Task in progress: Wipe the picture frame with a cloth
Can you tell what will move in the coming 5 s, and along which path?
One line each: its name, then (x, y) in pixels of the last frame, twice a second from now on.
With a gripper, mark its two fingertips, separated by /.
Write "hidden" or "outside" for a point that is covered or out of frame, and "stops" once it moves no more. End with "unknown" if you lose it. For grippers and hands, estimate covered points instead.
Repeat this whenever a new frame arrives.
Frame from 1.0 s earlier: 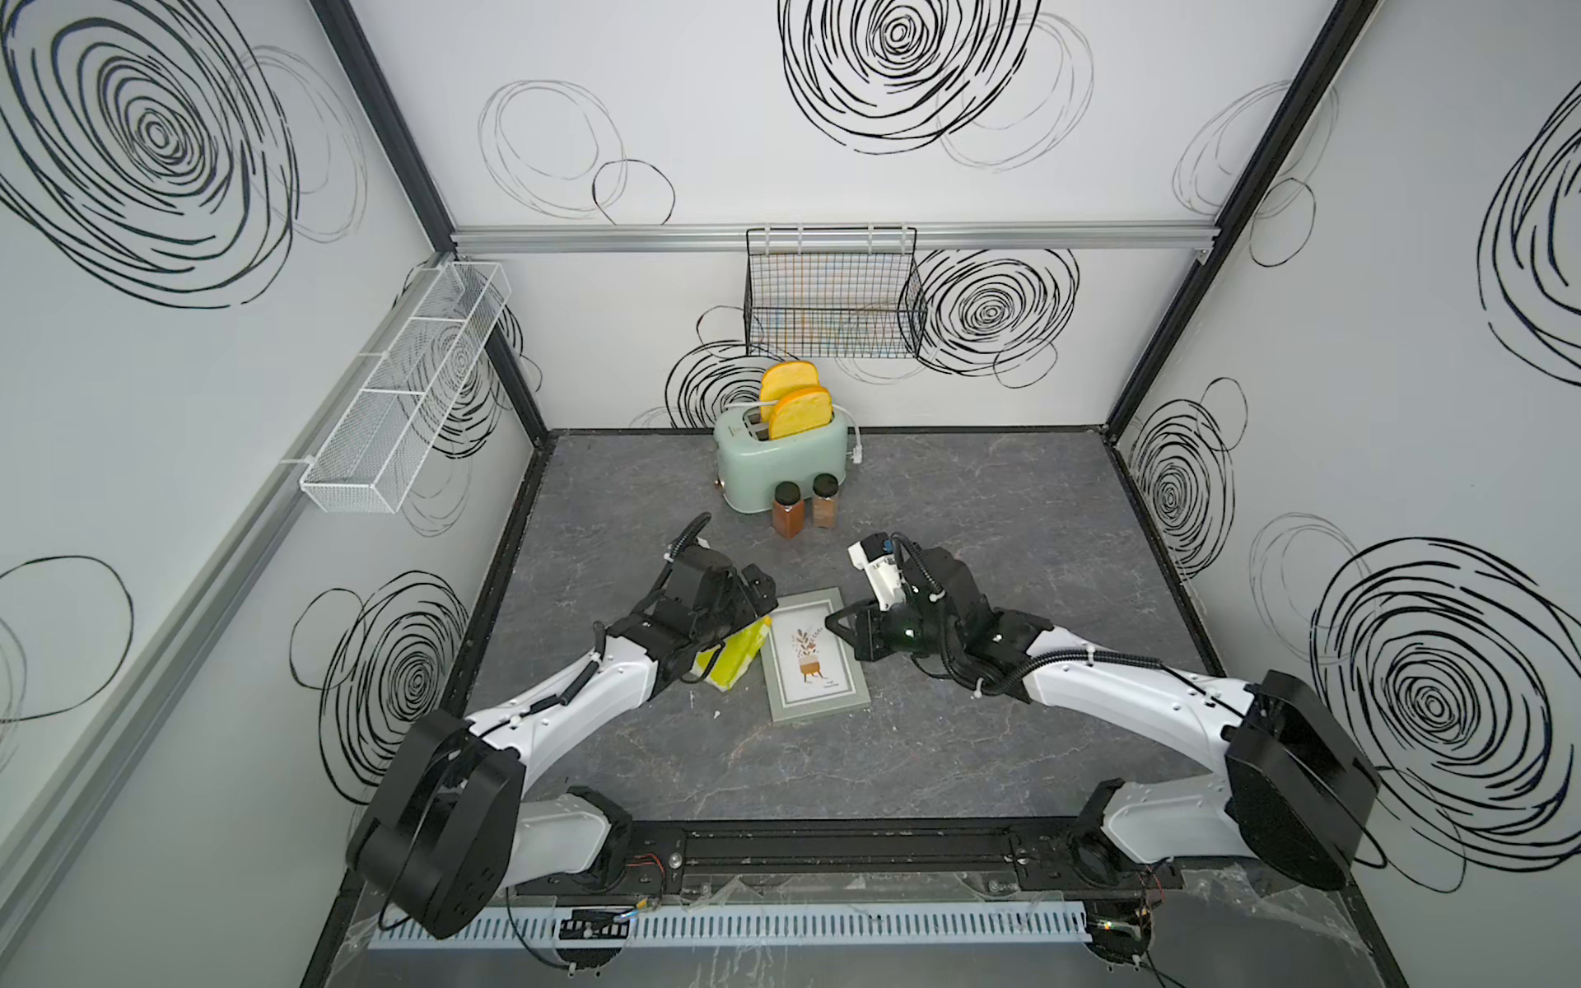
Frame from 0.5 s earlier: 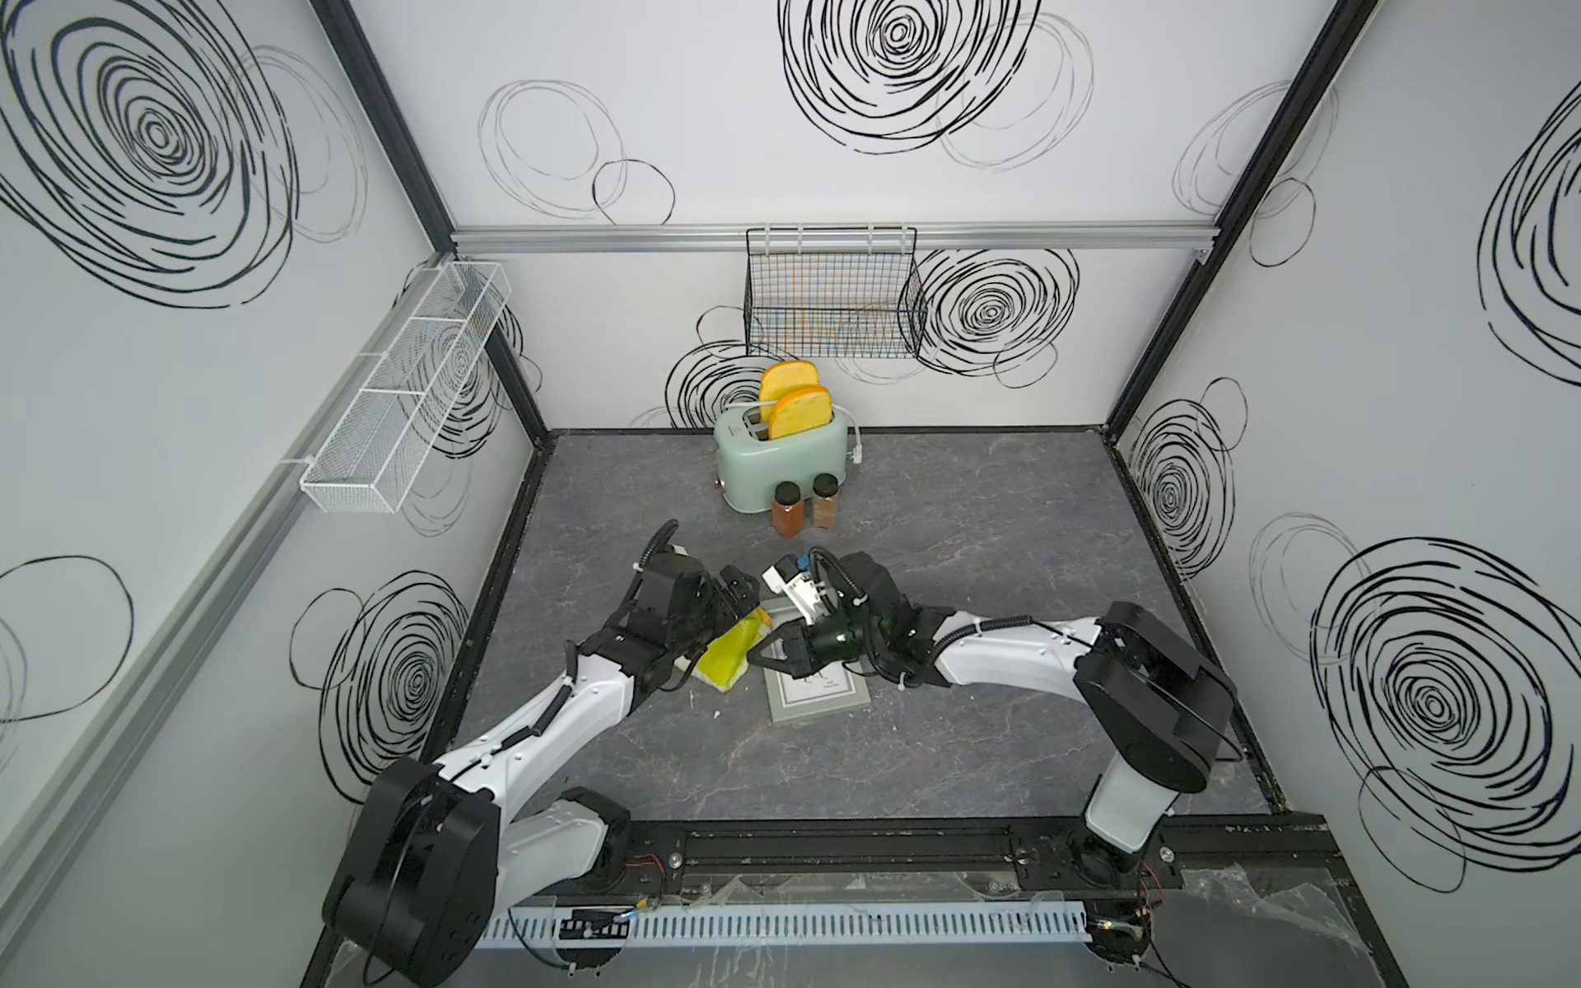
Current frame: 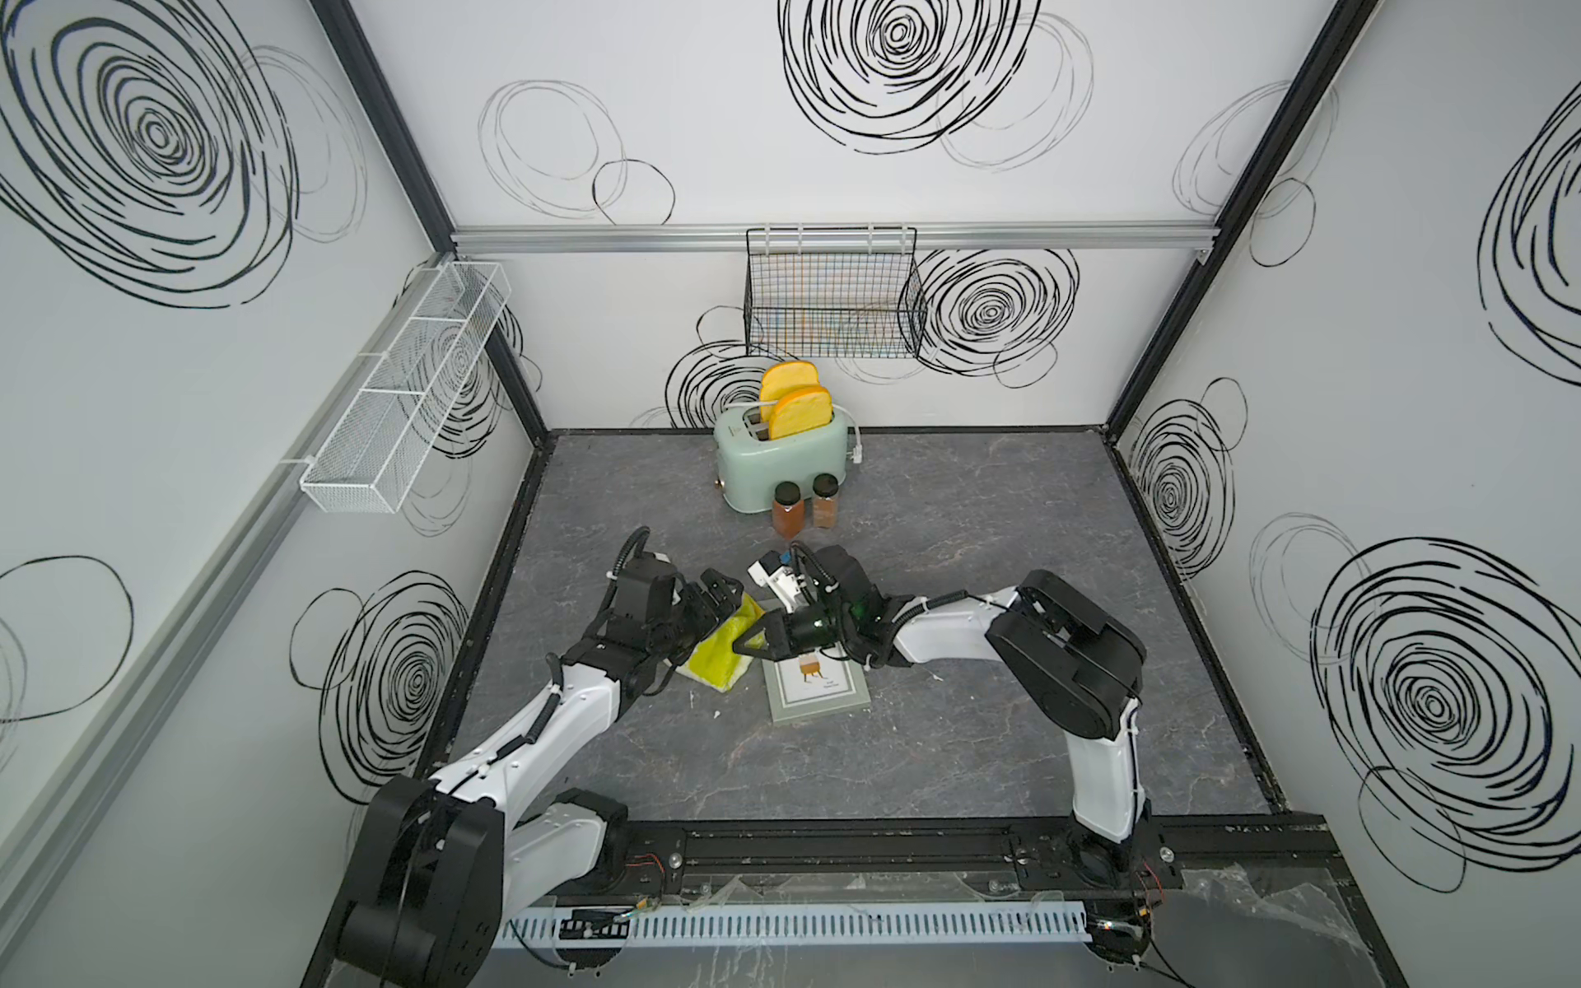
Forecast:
left gripper: (739, 603)/(709, 571) (735, 601)/(709, 571) (718, 597)/(692, 567) (692, 591)/(663, 562) (675, 615)/(651, 580) (661, 614)/(635, 573) (668, 610)/(650, 565) (678, 612)/(666, 567) stops
right gripper: (731, 647)/(746, 632) (722, 642)/(739, 622) (721, 638)/(737, 617) (723, 635)/(738, 615) (811, 613)/(800, 582) (958, 601)/(956, 566) (1028, 594)/(1040, 560) (987, 601)/(995, 567) (920, 620)/(920, 587) (853, 638)/(845, 606) (868, 640)/(858, 604)

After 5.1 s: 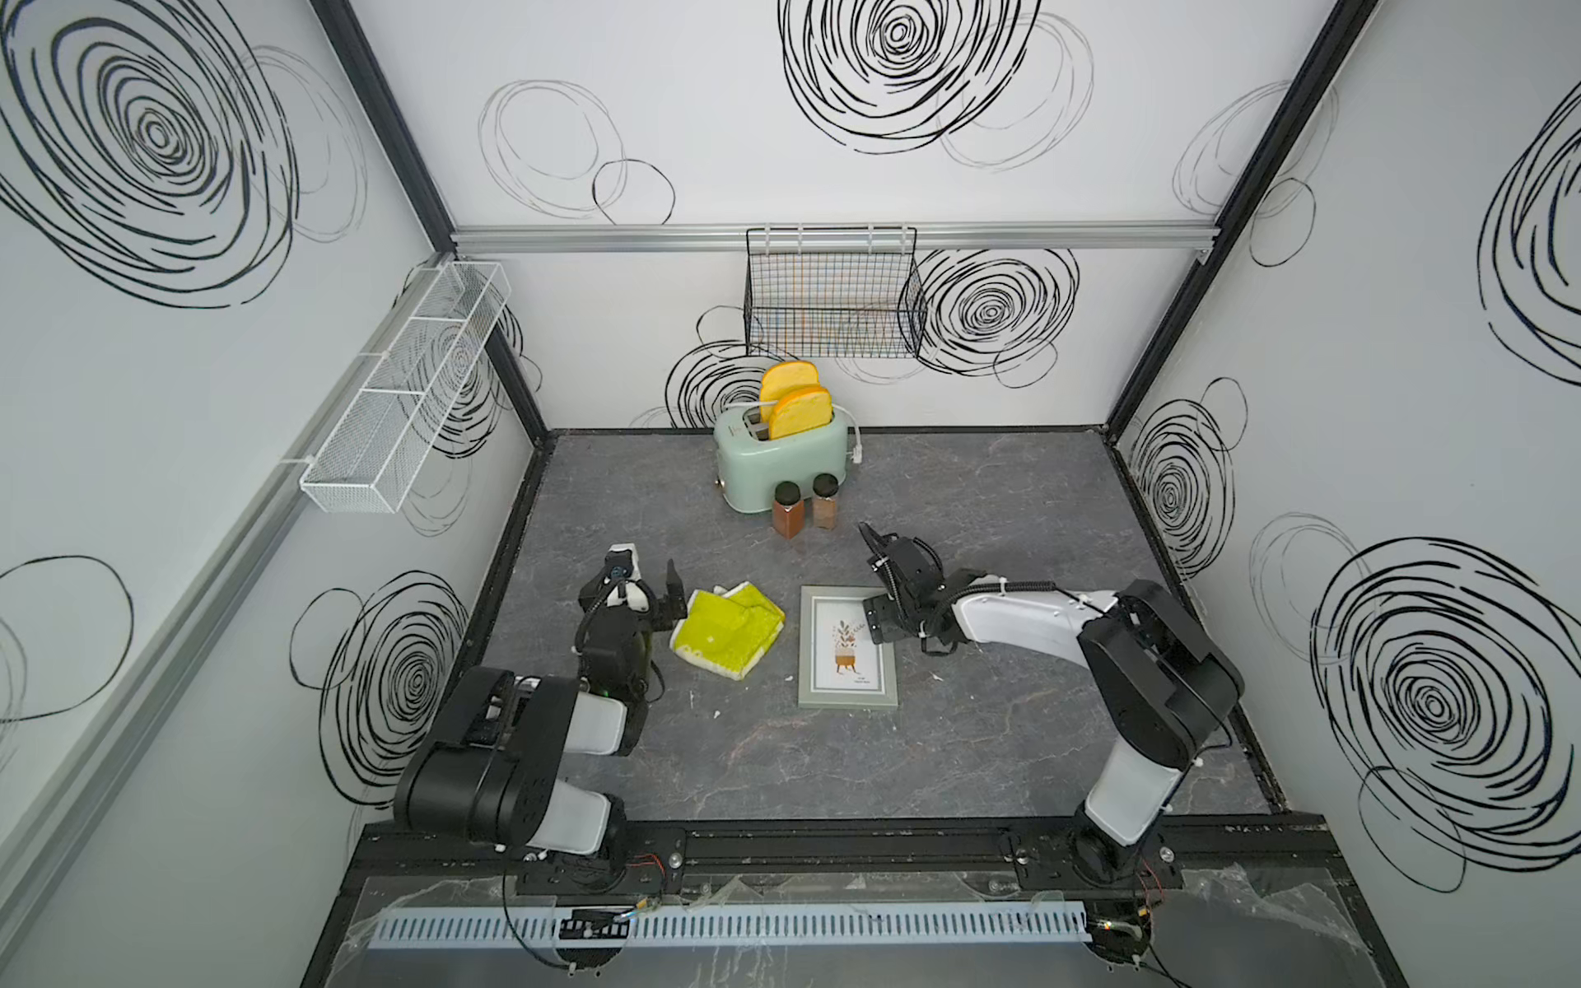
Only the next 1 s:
right gripper: (874, 640)/(865, 603) (934, 633)/(932, 596) (1023, 620)/(1033, 585)

